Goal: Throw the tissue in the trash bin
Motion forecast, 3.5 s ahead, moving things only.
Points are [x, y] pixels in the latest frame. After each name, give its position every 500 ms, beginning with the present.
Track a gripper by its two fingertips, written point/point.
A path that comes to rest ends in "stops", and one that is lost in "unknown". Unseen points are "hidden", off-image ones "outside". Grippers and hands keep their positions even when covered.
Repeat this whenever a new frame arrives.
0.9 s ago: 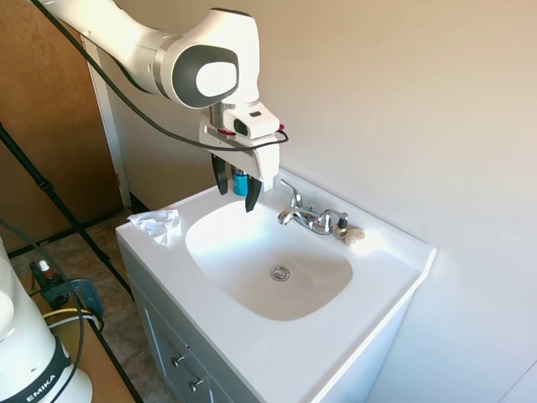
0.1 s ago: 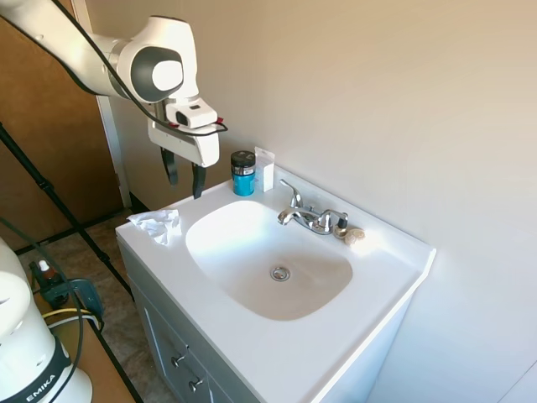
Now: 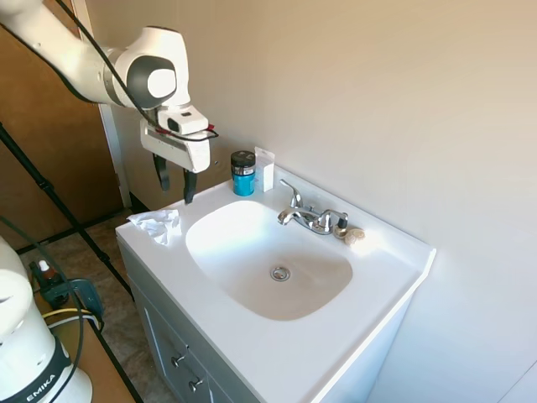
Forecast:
crumpled white tissue: [158, 225] [158, 225] [159, 225] [163, 222] [168, 219] [168, 197] [159, 177] [162, 191]
gripper: [191, 199]/[170, 188] [171, 222]/[151, 210] [170, 230]/[152, 217] [171, 228]/[158, 219] [171, 224]/[165, 220] [168, 195]/[168, 195] [159, 179]/[159, 179] [161, 195]/[161, 195]

